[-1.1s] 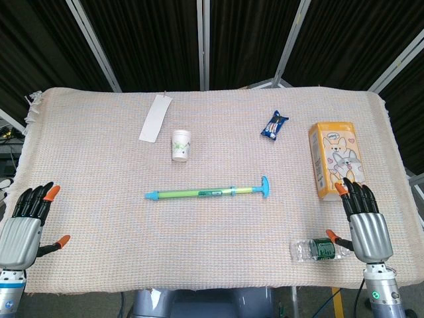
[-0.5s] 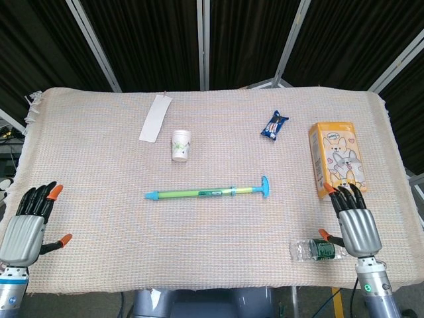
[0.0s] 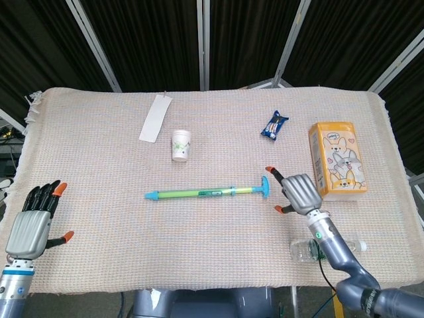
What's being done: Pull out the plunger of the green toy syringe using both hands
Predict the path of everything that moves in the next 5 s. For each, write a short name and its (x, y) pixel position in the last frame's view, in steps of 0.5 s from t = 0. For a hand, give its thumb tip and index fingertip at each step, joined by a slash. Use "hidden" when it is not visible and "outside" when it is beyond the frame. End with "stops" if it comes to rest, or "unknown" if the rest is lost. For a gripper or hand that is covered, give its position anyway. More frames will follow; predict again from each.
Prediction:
left robot hand: (73, 233)/(66, 184) (73, 230)/(66, 182) (72, 229)/(65, 182) (73, 229)/(66, 182) (83, 224)/(79, 183) (115, 213)/(117, 186) (151, 209)/(154, 189) (163, 207)/(167, 191) (166, 207)/(169, 194) (163, 203)/(164, 192) (143, 201)/(143, 190)
right robot hand: (276, 207)/(266, 168) (254, 201)/(248, 178) (252, 195)/(248, 182) (253, 194)/(249, 184) (252, 196)/(250, 187) (253, 199)/(251, 190) (255, 200)/(253, 191) (254, 200)/(253, 191) (256, 199)/(254, 190) (259, 197)/(258, 189) (272, 194)/(271, 187)

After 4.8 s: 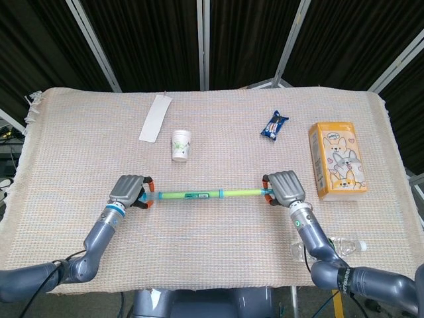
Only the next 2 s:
green toy syringe: (209, 194) (204, 192) (202, 190) (201, 191) (201, 209)
left robot hand: (152, 201)/(152, 190) (129, 201)/(129, 189) (118, 200)/(117, 188) (114, 199)/(114, 188) (109, 198)/(107, 160)
right robot hand: (266, 195)/(266, 188) (280, 193)/(280, 185) (290, 189)/(290, 182) (292, 190)/(289, 170) (295, 197)/(292, 156)

